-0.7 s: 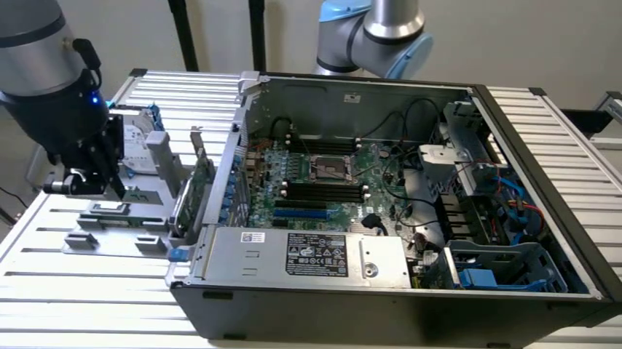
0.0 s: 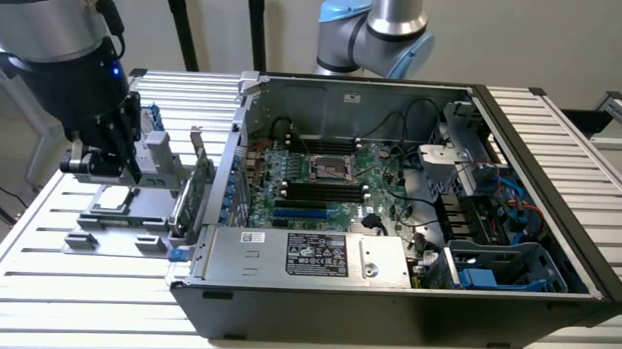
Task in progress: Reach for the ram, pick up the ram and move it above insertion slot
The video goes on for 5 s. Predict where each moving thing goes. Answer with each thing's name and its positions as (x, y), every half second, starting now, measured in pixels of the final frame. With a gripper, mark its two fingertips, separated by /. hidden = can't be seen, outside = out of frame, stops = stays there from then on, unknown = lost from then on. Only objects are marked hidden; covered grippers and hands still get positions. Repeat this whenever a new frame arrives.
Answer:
green RAM stick: (127, 178) (138, 166) (149, 154) (168, 150) (188, 148) (208, 147) (229, 148) (249, 148) (270, 148) (289, 146) (303, 142)
gripper: (135, 181)/(134, 184) (148, 169)/(147, 171) (162, 156)/(161, 158) (181, 151)/(180, 153) (201, 150)/(200, 152) (221, 149)/(220, 152) (240, 150)/(240, 152) (259, 150)/(259, 152) (279, 150)/(278, 153) (298, 149)/(298, 152) (312, 145)/(312, 147)

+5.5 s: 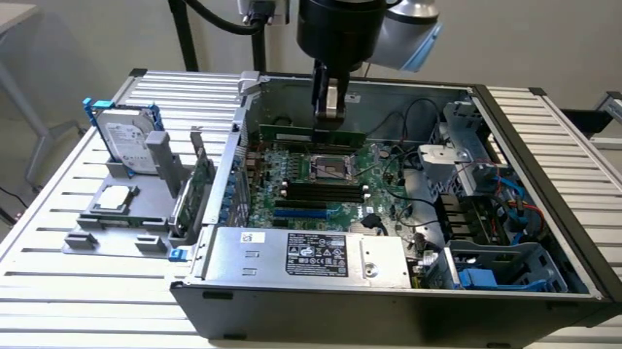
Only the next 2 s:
green RAM stick: (313, 136) (317, 131) (319, 129) stops
gripper: (323, 139)/(323, 141) (326, 133)/(326, 135) (327, 131)/(327, 133) (329, 129)/(329, 131) (332, 127)/(332, 129)

